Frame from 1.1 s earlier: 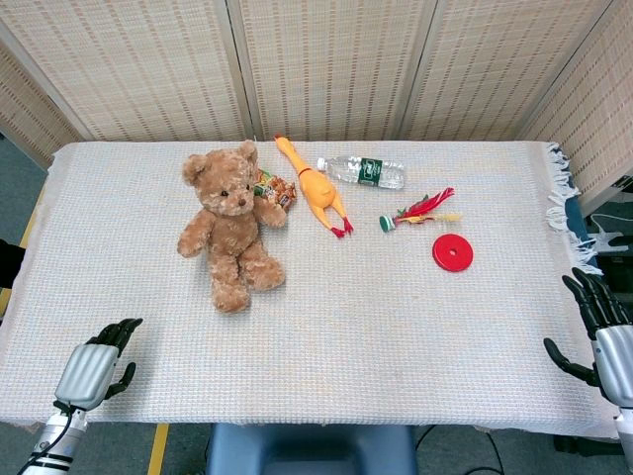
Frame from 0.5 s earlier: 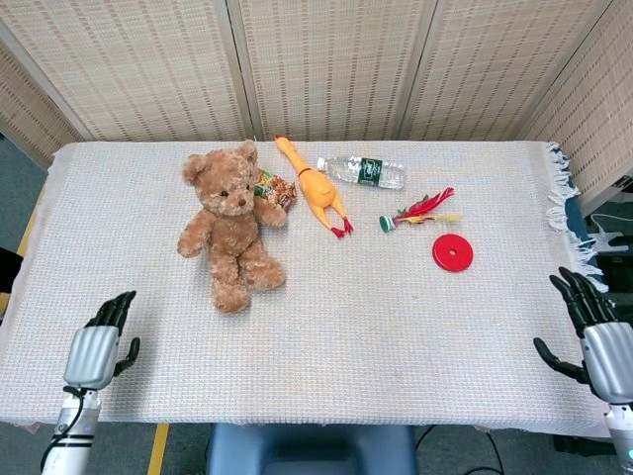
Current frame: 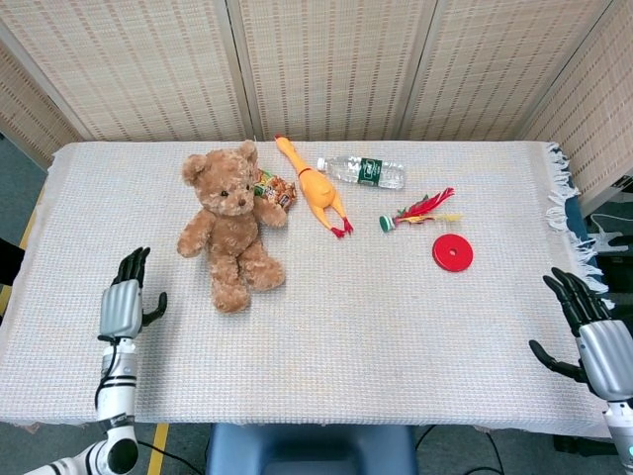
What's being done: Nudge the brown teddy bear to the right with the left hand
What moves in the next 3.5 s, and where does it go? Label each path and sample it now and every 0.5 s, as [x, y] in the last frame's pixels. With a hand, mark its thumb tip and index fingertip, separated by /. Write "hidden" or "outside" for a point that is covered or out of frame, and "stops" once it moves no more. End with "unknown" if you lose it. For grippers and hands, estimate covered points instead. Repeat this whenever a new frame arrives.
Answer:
left robot hand: [163, 294]/[149, 248] [180, 265]/[156, 225] [194, 256]/[171, 219] [195, 252]/[180, 223] [198, 254]/[188, 230] [204, 259]/[194, 236] [205, 260]/[196, 236] [201, 260]/[189, 224]

